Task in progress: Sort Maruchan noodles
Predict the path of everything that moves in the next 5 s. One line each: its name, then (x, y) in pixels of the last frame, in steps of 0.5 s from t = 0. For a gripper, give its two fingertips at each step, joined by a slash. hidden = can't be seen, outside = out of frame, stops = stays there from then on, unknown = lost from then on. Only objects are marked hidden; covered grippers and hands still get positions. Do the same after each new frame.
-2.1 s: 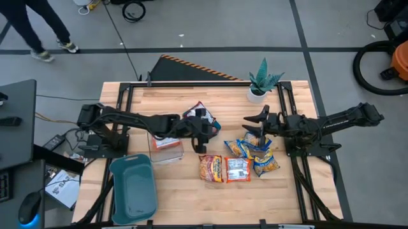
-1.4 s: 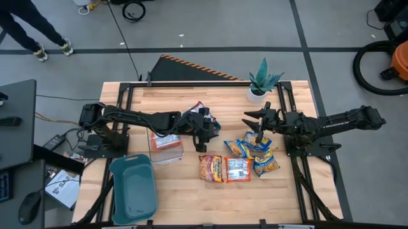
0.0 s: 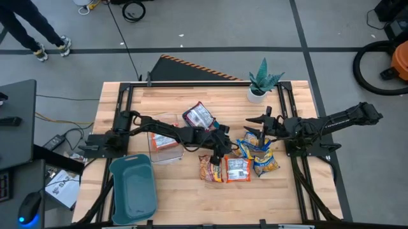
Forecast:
blue and yellow snack bag: (241, 149) (241, 149) (240, 147) (231, 145) (200, 150) (166, 169) (144, 169) (140, 175) (140, 183) (140, 190) (140, 190)
robot's left gripper: (234, 145)/(232, 151) (234, 144)/(232, 150) (233, 146)/(233, 147) (228, 139)/(228, 139) (195, 140)/(195, 141) (156, 166)/(156, 167) (129, 170)/(129, 170) (124, 172)/(128, 176) (175, 153)/(177, 158) (227, 142)/(226, 148) (239, 137)/(238, 143)
robot's right gripper: (245, 127)/(246, 120) (245, 127)/(246, 120) (245, 127)/(246, 120) (247, 117)/(250, 111) (249, 112)/(253, 105) (246, 111)/(250, 104) (246, 111)/(249, 104) (246, 111)/(249, 104) (245, 114)/(248, 107) (248, 118)/(251, 112) (252, 122)/(255, 115)

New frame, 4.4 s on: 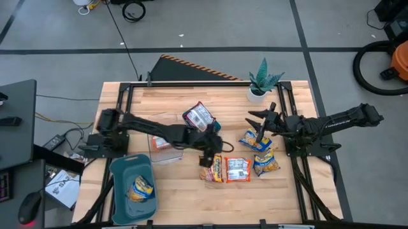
blue and yellow snack bag: (256, 141) (256, 140) (256, 140) (256, 139) (242, 141) (220, 143) (189, 161) (161, 182) (144, 186) (135, 180) (126, 174)
robot's left gripper: (222, 145)/(221, 150) (237, 136)/(236, 142) (242, 138)/(241, 144) (242, 139)/(242, 141) (241, 135)/(241, 135) (220, 130)/(220, 130) (177, 148)/(177, 148) (153, 174)/(153, 174) (129, 184)/(129, 184) (118, 168)/(121, 170) (157, 154)/(160, 159)
robot's right gripper: (246, 119)/(249, 112) (251, 122)/(254, 116) (253, 122)/(257, 116) (253, 123)/(257, 116) (254, 122)/(257, 116) (256, 118)/(259, 111) (256, 112)/(260, 105) (253, 110)/(257, 103) (251, 110)/(255, 103) (251, 110)/(255, 103) (249, 113)/(252, 106)

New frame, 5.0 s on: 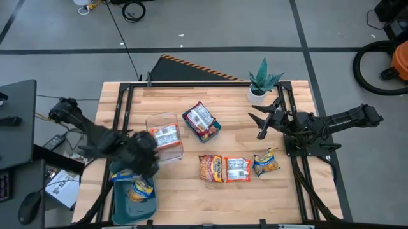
orange noodle packet: (238, 169) (238, 169) (238, 169) (238, 169) (238, 169) (237, 166) (220, 154) (194, 137) (169, 125) (160, 128) (161, 128)
robot's left gripper: (157, 154)/(160, 159) (205, 141)/(206, 147) (223, 143)/(223, 149) (235, 154)/(234, 164) (232, 157)/(231, 167) (231, 160)/(231, 164) (225, 153)/(225, 155) (191, 135)/(191, 137) (161, 122)/(162, 124) (153, 122)/(154, 127) (192, 118)/(194, 127)
robot's right gripper: (249, 113)/(252, 106) (246, 122)/(249, 115) stops

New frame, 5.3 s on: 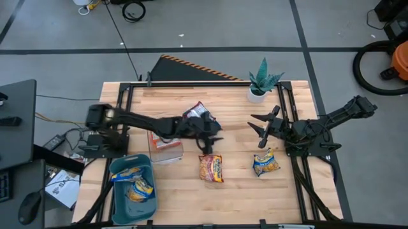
blue and yellow snack bag: (266, 163) (266, 163) (266, 163) (266, 163) (266, 163) (266, 164) (263, 164) (254, 163) (245, 161) (224, 159) (192, 162)
robot's left gripper: (222, 129)/(223, 137) (244, 145)/(243, 152) (254, 152)/(253, 161) (258, 153)/(257, 162) (261, 155)/(260, 165) (259, 158)/(258, 168) (258, 159)/(257, 167) (257, 161)/(257, 163) (250, 158)/(249, 160) (228, 150)/(228, 152) (191, 156)/(191, 157)

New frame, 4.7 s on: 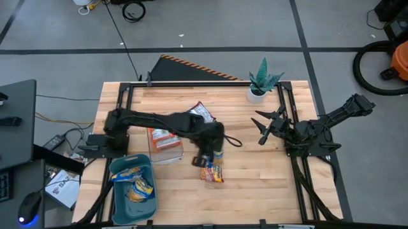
blue and yellow snack bag: (212, 158) (179, 164) (160, 174) (143, 182) (136, 181) hidden (144, 177) stops
robot's left gripper: (215, 152)/(214, 153) (179, 159)/(179, 160) (159, 165)/(160, 167) (132, 178)/(133, 179) (129, 174)/(130, 176) (145, 180)/(147, 185) (177, 162)/(179, 169) (205, 164)/(204, 171) (203, 166)/(198, 174) (208, 169)/(202, 174) (208, 167)/(207, 168)
robot's right gripper: (251, 118)/(256, 112) (252, 115)/(256, 108) (249, 111)/(253, 104) (247, 109)/(251, 102) (246, 109)/(249, 102) (246, 109)/(249, 102) (245, 110)/(248, 103) (244, 111)/(247, 104) (243, 113)/(246, 106) (243, 116)/(245, 109) (242, 118)/(245, 111)

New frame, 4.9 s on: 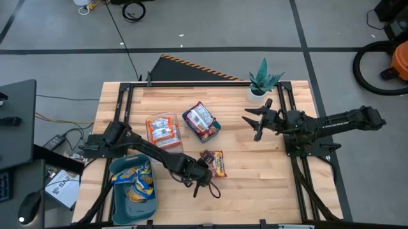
dark red and yellow noodle packet: (214, 164) (215, 148) (214, 133) (209, 125) (208, 123) (207, 122) (205, 121) stops
robot's left gripper: (208, 167)/(206, 170) (209, 154)/(209, 154) (206, 117)/(206, 118) (202, 122)/(201, 123) (201, 125)/(201, 130) (199, 116)/(199, 125) (208, 121)/(207, 130) (210, 116)/(210, 125) (194, 125)/(195, 133) (176, 121)/(177, 128) (164, 119)/(165, 126)
robot's right gripper: (242, 117)/(245, 110) (242, 118)/(245, 111) (242, 118)/(245, 111) (243, 118)/(245, 111) (243, 117)/(245, 110) (243, 117)/(245, 111) (243, 118)/(245, 111) (243, 118)/(245, 111) (249, 117)/(251, 110) (256, 116)/(257, 111) (254, 121)/(254, 118)

